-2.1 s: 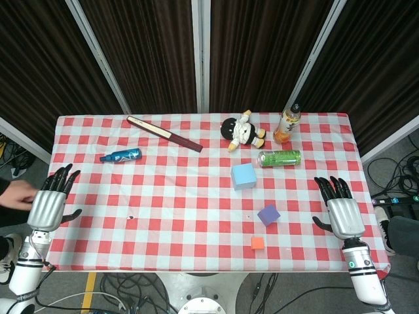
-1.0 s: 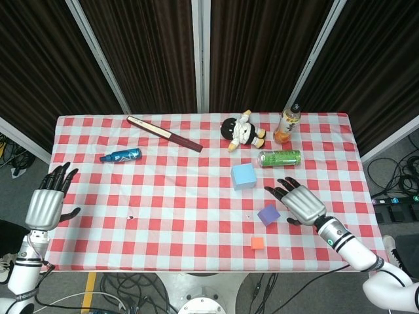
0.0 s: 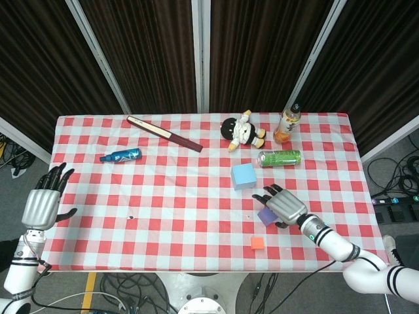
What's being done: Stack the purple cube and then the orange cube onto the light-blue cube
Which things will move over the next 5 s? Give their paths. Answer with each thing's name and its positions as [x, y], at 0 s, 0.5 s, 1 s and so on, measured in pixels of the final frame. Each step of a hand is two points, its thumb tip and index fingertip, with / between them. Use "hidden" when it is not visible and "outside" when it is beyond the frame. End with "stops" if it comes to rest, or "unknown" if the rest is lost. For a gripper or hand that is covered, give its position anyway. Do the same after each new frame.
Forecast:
purple cube: [268, 215] [267, 215] [266, 210] [264, 182] [251, 170] [249, 170] stops
left robot hand: [76, 209]/[73, 169] [74, 209]/[71, 169] [73, 208]/[69, 169] [75, 209]/[71, 169] [75, 209]/[72, 170] [74, 209]/[70, 169] [73, 209]/[69, 169] [73, 209]/[69, 169] [73, 209]/[68, 169] stops
right robot hand: [275, 223]/[252, 196] [272, 221]/[250, 197] [270, 217]/[252, 194] [268, 190]/[254, 164] [253, 178]/[240, 152] [251, 177]/[238, 152] [249, 177]/[238, 151] [248, 179]/[237, 153] [248, 179]/[237, 152] [248, 181]/[235, 147] [257, 197]/[237, 163]

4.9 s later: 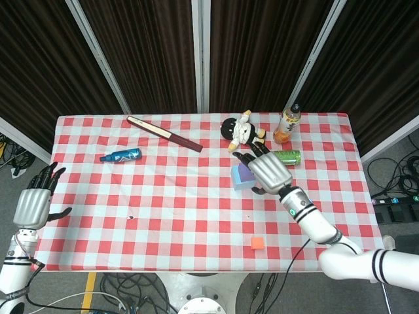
orange cube: [257, 243] [257, 243] [257, 243] [257, 243] [257, 243] [257, 243] [257, 243] [259, 240] [258, 211] [260, 175] [255, 163]
left robot hand: [71, 208]/[65, 168] [69, 208]/[64, 167] [68, 209]/[62, 168] [67, 208]/[61, 167] [67, 207]/[60, 167] [66, 207]/[58, 167] stops
right robot hand: [252, 188]/[233, 153] [274, 233]/[253, 201] [264, 243]/[250, 211] [263, 251]/[249, 218] [264, 252]/[248, 221] [260, 251]/[244, 221] [257, 250]/[241, 221] [257, 247]/[242, 219] [257, 218]/[240, 189] [259, 182]/[239, 154] [255, 169]/[234, 144]

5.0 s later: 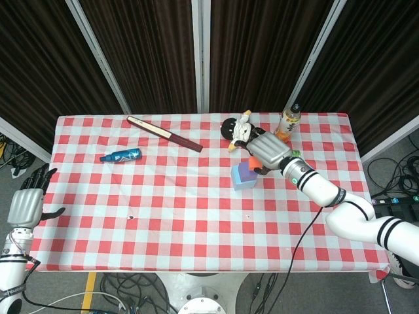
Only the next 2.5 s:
left robot hand: [64, 208]/[56, 169] [65, 208]/[57, 169] [65, 209]/[58, 169] [66, 209]/[58, 169] [69, 209]/[62, 169] [76, 211]/[73, 171]
right robot hand: [255, 169]/[234, 144] [251, 171]/[232, 146] [249, 171]/[230, 148] [255, 176]/[228, 144] [268, 175]/[242, 135] [318, 209]/[322, 166]

